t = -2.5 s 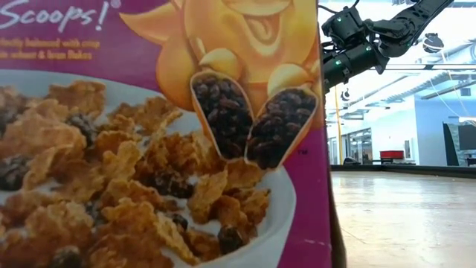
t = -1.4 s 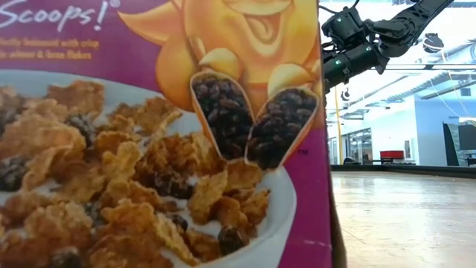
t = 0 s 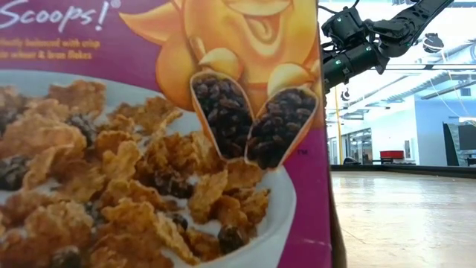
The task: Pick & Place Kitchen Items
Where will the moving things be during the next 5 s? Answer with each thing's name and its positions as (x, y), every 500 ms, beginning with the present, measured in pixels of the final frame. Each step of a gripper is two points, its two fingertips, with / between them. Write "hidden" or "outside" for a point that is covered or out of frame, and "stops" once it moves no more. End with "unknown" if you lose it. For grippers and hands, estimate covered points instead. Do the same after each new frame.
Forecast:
purple Raisin Bran cereal box: (141, 97) (157, 98) (173, 99) (201, 99) (249, 97) (287, 97) (318, 97) (350, 97) stops
left gripper: outside outside outside outside (271, 48)/(275, 11) (270, 49)/(274, 12) (267, 50)/(273, 13) (264, 51)/(271, 15) (260, 54)/(266, 19) (257, 58)/(260, 22) (258, 59)/(262, 24)
right gripper: (274, 103)/(280, 103) (274, 103)/(280, 103) (274, 103)/(280, 103) (274, 102)/(280, 102) (274, 102)/(280, 102) (277, 95)/(284, 98) (284, 85)/(291, 92) (290, 74)/(297, 86) (297, 63)/(305, 80) (305, 52)/(312, 74) (311, 46)/(319, 71)

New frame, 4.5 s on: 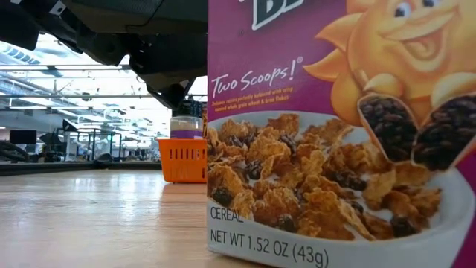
purple Raisin Bran cereal box: (350, 97) (350, 97) (350, 97) (347, 98) (327, 99) (306, 94) (290, 84) (328, 34) (307, 11) (269, 7) (249, 39)
left gripper: (257, 58)/(260, 22) (258, 59)/(262, 24) (259, 62)/(263, 27) (260, 63)/(263, 28) (248, 62)/(248, 26) (239, 60)/(236, 23) (237, 57)/(231, 21) (239, 57)/(235, 21) (242, 57)/(238, 22) (245, 60)/(242, 25) (253, 70)/(255, 39)
right gripper: (305, 52)/(312, 74) (311, 46)/(319, 71) (314, 43)/(322, 69) (316, 41)/(324, 65) (314, 41)/(321, 61) (309, 37)/(317, 55) (302, 31)/(313, 46) outside outside outside (263, 18)/(258, 24)

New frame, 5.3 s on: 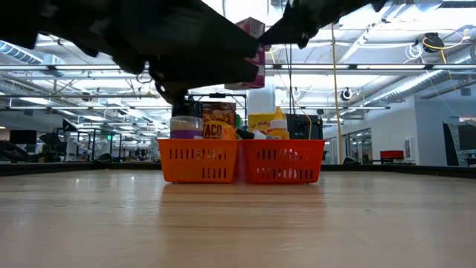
purple Raisin Bran cereal box: (245, 54) (237, 86) (233, 114) (231, 128) (229, 145) hidden hidden hidden hidden hidden hidden
left gripper: (258, 73)/(260, 47) (274, 91)/(280, 73) (276, 95)/(282, 77) (276, 101)/(283, 80) (276, 103)/(283, 80) (261, 84)/(267, 65) (243, 61)/(249, 46) (209, 62)/(214, 51) (164, 80)/(168, 74) (142, 100)/(146, 95) (129, 118)/(132, 113)
right gripper: (258, 40)/(255, 45) (248, 69)/(245, 72) (245, 93)/(242, 96) (242, 107)/(244, 109) (242, 109)/(247, 112) (255, 86)/(260, 90) (272, 58)/(276, 62) (299, 57)/(304, 62) (335, 74)/(340, 79) (347, 89)/(352, 93) (352, 100)/(357, 103)

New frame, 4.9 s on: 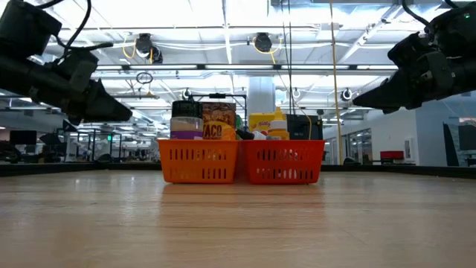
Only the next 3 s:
right gripper: (352, 101)/(356, 104) (354, 93)/(358, 96) (358, 76)/(362, 80) (364, 52)/(367, 57) stops

